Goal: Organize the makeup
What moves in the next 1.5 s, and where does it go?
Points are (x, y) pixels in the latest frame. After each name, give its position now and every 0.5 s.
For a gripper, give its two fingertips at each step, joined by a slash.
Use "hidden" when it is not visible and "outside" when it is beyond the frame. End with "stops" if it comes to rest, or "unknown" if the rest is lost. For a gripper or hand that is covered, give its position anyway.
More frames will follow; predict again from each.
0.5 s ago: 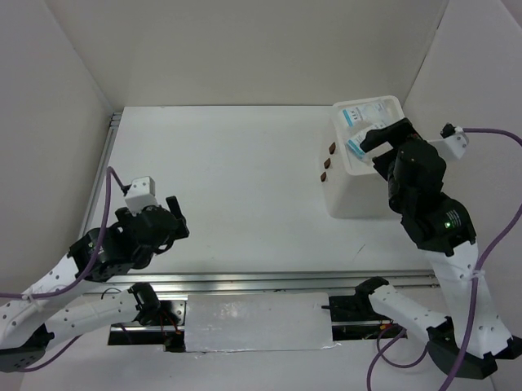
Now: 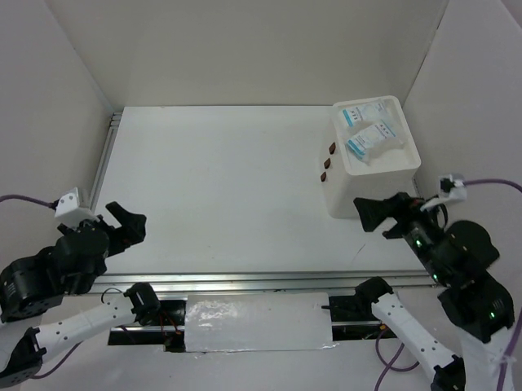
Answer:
robot's left gripper: (116, 225)/(147, 214) (113, 233)/(143, 223) (111, 235)/(139, 225) unknown
robot's right gripper: (356, 198)/(384, 199) (377, 230)/(405, 229) (376, 233)/(404, 232) unknown

